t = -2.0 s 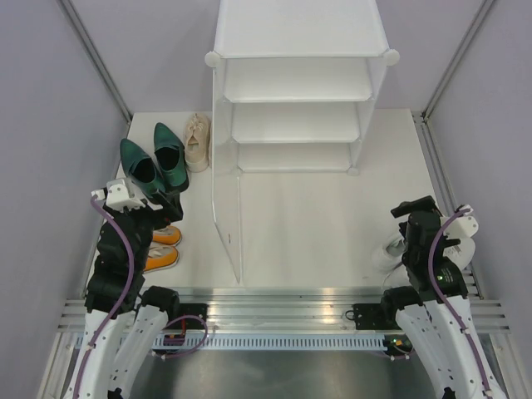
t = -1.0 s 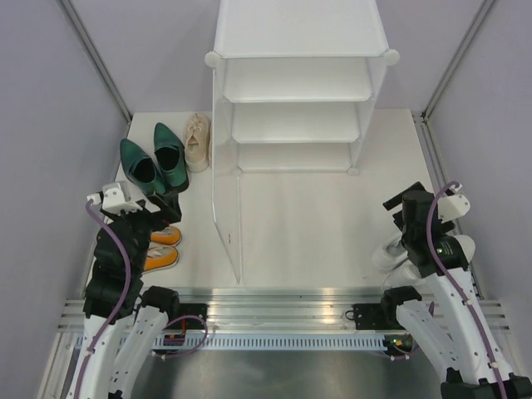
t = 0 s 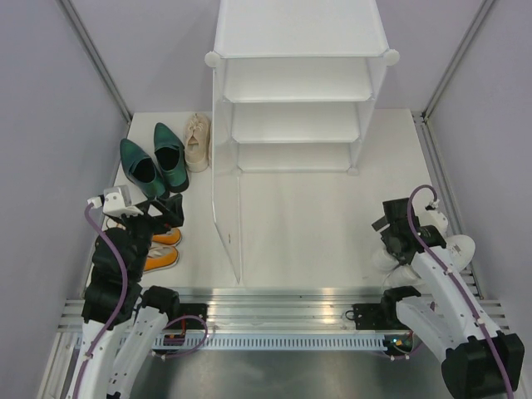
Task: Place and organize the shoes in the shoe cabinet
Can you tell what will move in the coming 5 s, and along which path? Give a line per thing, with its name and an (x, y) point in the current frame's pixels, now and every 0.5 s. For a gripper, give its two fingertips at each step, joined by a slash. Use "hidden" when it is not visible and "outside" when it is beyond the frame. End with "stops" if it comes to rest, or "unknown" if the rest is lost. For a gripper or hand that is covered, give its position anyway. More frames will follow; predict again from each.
white sneaker: (407, 239) (387, 234) (335, 221) (290, 224) stops
robot's right gripper: (381, 229)/(399, 252) (382, 238)/(382, 238) (323, 231)/(323, 231) (284, 240)/(288, 240) (276, 234)/(297, 231) (288, 237)/(317, 234) (284, 248)/(313, 245) (278, 242)/(307, 239) (279, 235)/(307, 234) (278, 238)/(305, 235) (280, 237)/(303, 234)

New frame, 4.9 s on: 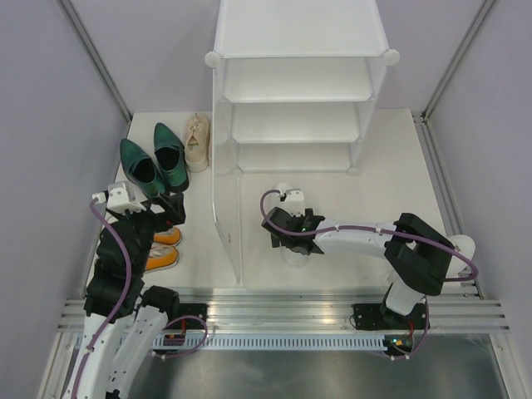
white sneaker: (288, 224) (291, 227) (296, 220) (290, 181) (280, 138) (264, 118) (262, 113) (279, 137) (283, 167) (278, 161) (275, 136)
robot's right gripper: (280, 237)/(303, 234) (281, 241)/(304, 238) (286, 235)/(310, 232) (284, 212)/(309, 208) (269, 150)/(296, 148) (255, 134)/(282, 132) (251, 123)/(277, 120) (272, 159)/(297, 152) (276, 186)/(299, 178) (271, 179)/(294, 171) (268, 150)/(292, 144)

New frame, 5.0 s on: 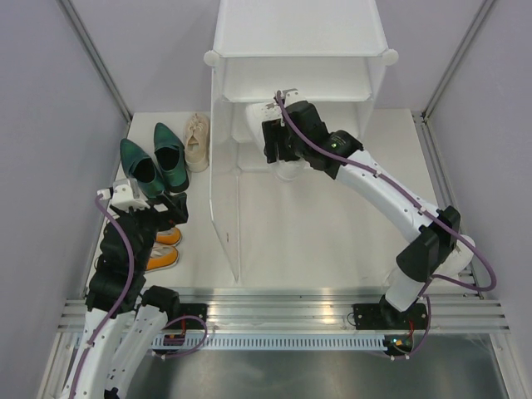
white sneaker: (275, 136) (274, 135) (268, 129) (267, 126) (267, 126) (266, 124) (268, 127) (270, 130) (271, 133) (273, 139) (275, 146)
white shoe cabinet: (298, 83) (298, 83) (298, 83) (298, 83) (298, 83) (299, 83) (301, 85) (303, 87) (304, 88) (308, 92) (310, 94)
translucent cabinet door: (224, 180) (224, 180) (224, 180) (224, 180) (224, 180) (228, 182) (230, 185) (234, 188) (237, 191) (239, 199) (237, 205)
white shelf panel: (296, 115) (296, 115) (296, 115) (296, 115) (296, 115) (296, 116) (297, 117) (298, 120) (299, 121) (302, 128) (304, 135)
robot's right gripper: (268, 150)/(292, 144) (266, 150)/(289, 145) (258, 143)/(281, 140) (255, 134)/(278, 133) (255, 133)/(278, 133) (250, 123)/(277, 123) (250, 127)/(278, 127) (255, 131)/(283, 130) (255, 131)/(283, 128) (260, 139)/(287, 133) (260, 144)/(286, 134)

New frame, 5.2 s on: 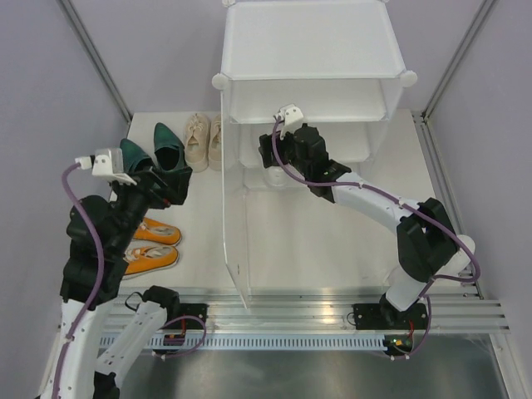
translucent cabinet door: (235, 206) (237, 206) (246, 211) (251, 214) (251, 214) (251, 214) (251, 214) (251, 214) (245, 213) stops
robot's left gripper: (161, 168)/(190, 167) (197, 119)/(222, 121) (198, 123)/(223, 126) (205, 131)/(228, 134) (208, 150)/(231, 155) (198, 129)/(221, 137) (234, 94)/(259, 101) (231, 99)/(257, 106) (226, 101)/(253, 107) stops
robot's right gripper: (261, 148)/(286, 136) (260, 151)/(284, 137) (264, 160)/(288, 147) (278, 128)/(306, 112) (305, 177)/(325, 167) (315, 200)/(324, 199) (309, 196)/(316, 196) (303, 184)/(311, 185) (306, 154)/(314, 153) (316, 175)/(323, 174) (306, 195)/(318, 198)

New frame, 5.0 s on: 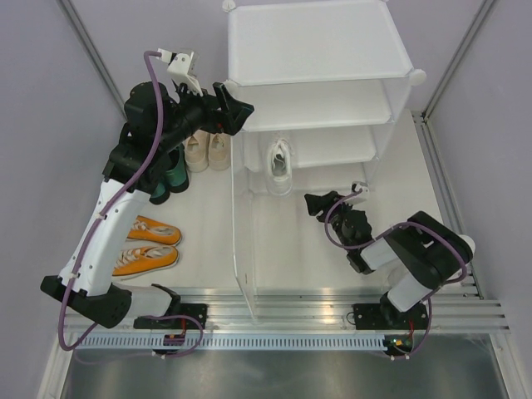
white sneaker: (278, 156) (278, 156) (278, 152) (278, 145) (278, 143) (278, 140) (274, 150) (271, 165) stops
translucent cabinet door: (243, 213) (242, 213) (240, 211) (238, 209) (233, 206) (226, 203) (222, 202) stops
white shelf panel: (308, 139) (308, 138) (308, 135) (308, 130) (307, 127) (306, 124) (304, 131) (301, 141) stops
robot's left gripper: (225, 101)/(252, 107) (224, 101)/(252, 108) (223, 102)/(251, 109) (223, 102)/(250, 109) (218, 101)/(246, 107) (212, 100)/(240, 105) (208, 100)/(236, 104) (202, 99)/(230, 102) (193, 104)/(224, 107) (190, 135)/(220, 138) (186, 136)/(216, 139)
robot's right gripper: (306, 195)/(317, 197) (302, 179)/(307, 181) (301, 158)/(306, 161) (302, 154)/(308, 156) (304, 152)/(309, 154) (304, 145)/(309, 146) (305, 135)/(311, 135) (309, 149)/(317, 148) (305, 159)/(322, 158) (301, 168)/(326, 165) (275, 186)/(300, 180)

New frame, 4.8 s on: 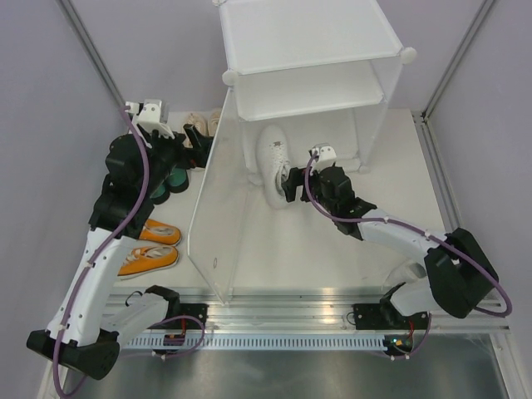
white sneaker: (274, 165) (274, 165) (274, 165) (276, 170) (312, 169) (366, 204) (390, 221) stops
translucent cabinet door: (219, 200) (219, 200) (219, 200) (219, 200) (219, 200) (219, 200) (221, 201) (225, 201) (229, 202) (231, 201) (231, 196)
robot's left gripper: (186, 135)/(216, 138) (187, 137)/(217, 140) (187, 137)/(217, 140) (187, 137)/(217, 140) (184, 137)/(215, 139) (186, 137)/(216, 139) (188, 137)/(218, 140) (178, 134)/(209, 138) (195, 124)/(224, 133) (198, 127)/(225, 136) (196, 130)/(223, 139)
robot's right gripper: (283, 184)/(308, 178) (268, 186)/(293, 180) (263, 183)/(288, 179) (270, 185)/(289, 181) (305, 184)/(326, 182) (368, 214)/(387, 222) (378, 204)/(402, 220) (343, 161)/(361, 177) (298, 151)/(311, 165) (296, 148)/(308, 165) (294, 145)/(304, 162)

